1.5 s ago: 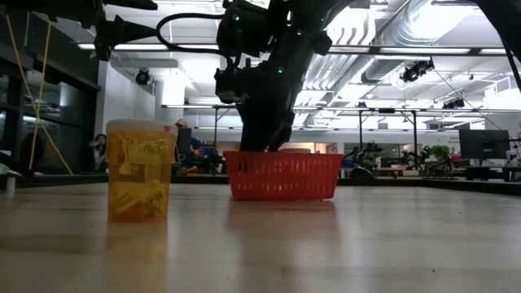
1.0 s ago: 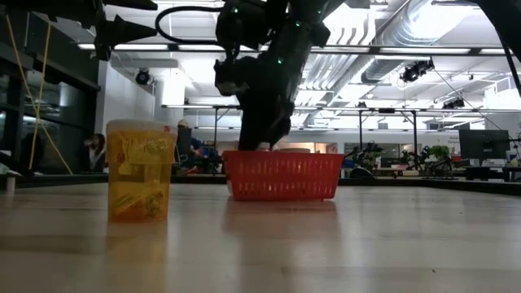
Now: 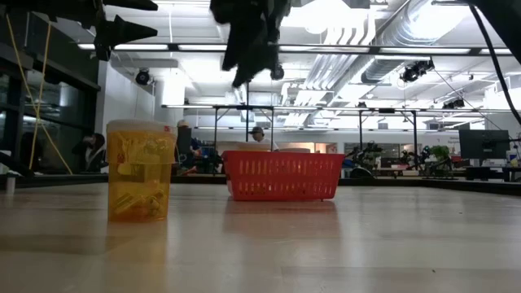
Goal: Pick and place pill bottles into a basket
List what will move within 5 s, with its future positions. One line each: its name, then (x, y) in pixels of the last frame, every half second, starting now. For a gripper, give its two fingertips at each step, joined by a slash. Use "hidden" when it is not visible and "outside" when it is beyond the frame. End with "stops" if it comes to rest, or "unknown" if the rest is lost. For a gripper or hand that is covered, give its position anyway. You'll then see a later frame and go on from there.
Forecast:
robot's right gripper: (225, 66)/(232, 83) outside/(271, 3) outside outside outside outside outside/(494, 24) outside outside outside outside

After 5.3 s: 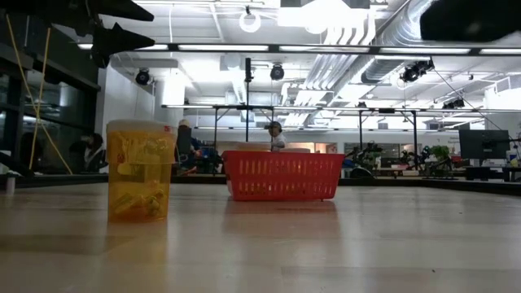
white pill bottle: hidden (405, 68) (384, 81) (347, 104) (311, 126) (300, 169) stops
robot's left gripper: (155, 43)/(154, 16) (156, 43)/(154, 16) (155, 44)/(155, 17) (155, 44)/(155, 16) (155, 44)/(155, 15) (155, 43)/(154, 13) (155, 43)/(154, 13) (155, 43)/(154, 13) (155, 43)/(154, 13) (157, 49)/(158, 23) (163, 41)/(163, 10)
robot's right gripper: outside (457, 46)/(423, 63) (337, 76)/(328, 82) (289, 91)/(289, 95) (291, 116)/(290, 119) (294, 142)/(295, 143) (294, 135)/(296, 136) outside outside (345, 50)/(346, 58) (349, 61)/(355, 74)

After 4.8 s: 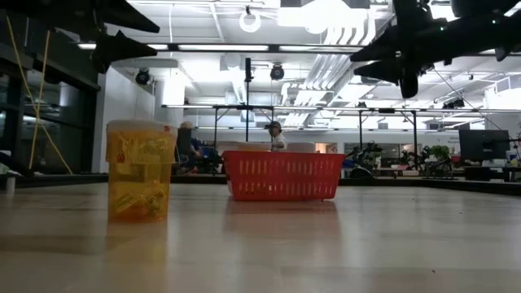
robot's left gripper: (158, 53)/(160, 28) (164, 28)/outside (119, 32)/outside (46, 27)/outside outside outside outside outside outside outside outside
robot's right gripper: (349, 59)/(352, 71) (349, 63)/(357, 76) (350, 67)/(357, 80) (352, 79)/(360, 91) (352, 81)/(361, 92) (353, 84)/(361, 94) (353, 85)/(361, 96) stops

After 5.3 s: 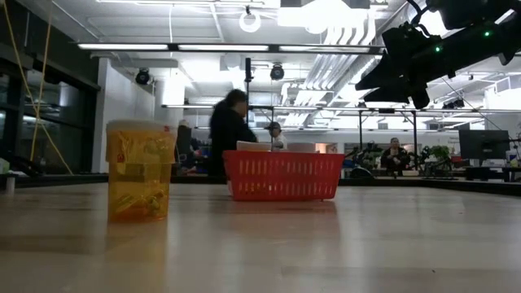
amber pill bottle with white cap: hidden hidden hidden hidden hidden (82, 100) (184, 87) (220, 98) (239, 113) (244, 134) (258, 156)
robot's left gripper: outside outside outside outside outside (98, 110)/(66, 96) (200, 93)/(190, 83) (234, 107)/(229, 99) (249, 111)/(245, 105) (259, 133)/(255, 131) (259, 133)/(255, 132)
robot's right gripper: (355, 89)/(363, 99) (355, 89)/(363, 99) (356, 92)/(364, 101) (355, 91)/(363, 101) (356, 94)/(364, 104) (356, 94)/(364, 105) (356, 95)/(364, 105) (357, 96)/(366, 105) (358, 97)/(367, 107) (359, 102)/(368, 111) (359, 104)/(368, 112)

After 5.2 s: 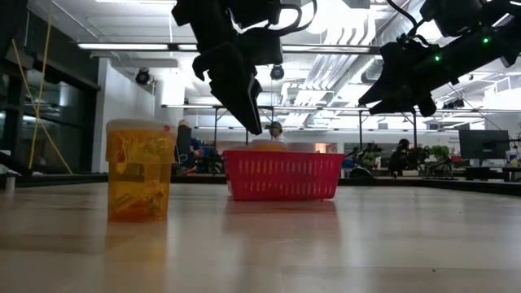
robot's left gripper: (260, 132)/(256, 131) (252, 108)/(243, 100) (193, 106)/(190, 96) (169, 119)/(175, 116) (161, 124)/(172, 121) (155, 140)/(170, 139) (153, 148)/(168, 146) (153, 161)/(166, 162) (152, 169)/(163, 171) stops

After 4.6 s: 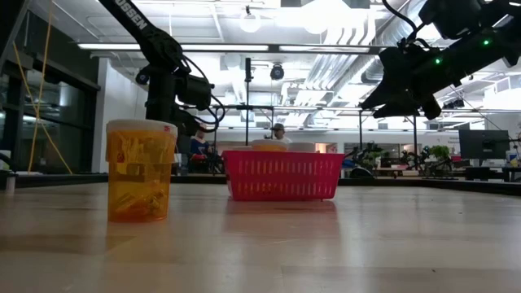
small amber pill bottle: hidden hidden hidden (181, 152) (226, 110) (250, 97) (260, 109) (264, 124) (263, 127) (263, 133) hidden
robot's left gripper: (153, 169)/(161, 171) (153, 169)/(158, 171) (153, 169)/(158, 171) (180, 152)/(184, 152) (227, 112)/(230, 108) (256, 96)/(259, 87) (260, 117)/(264, 109) (266, 129)/(269, 123) (261, 131)/(263, 125) (258, 132)/(260, 126) (257, 132)/(258, 126)

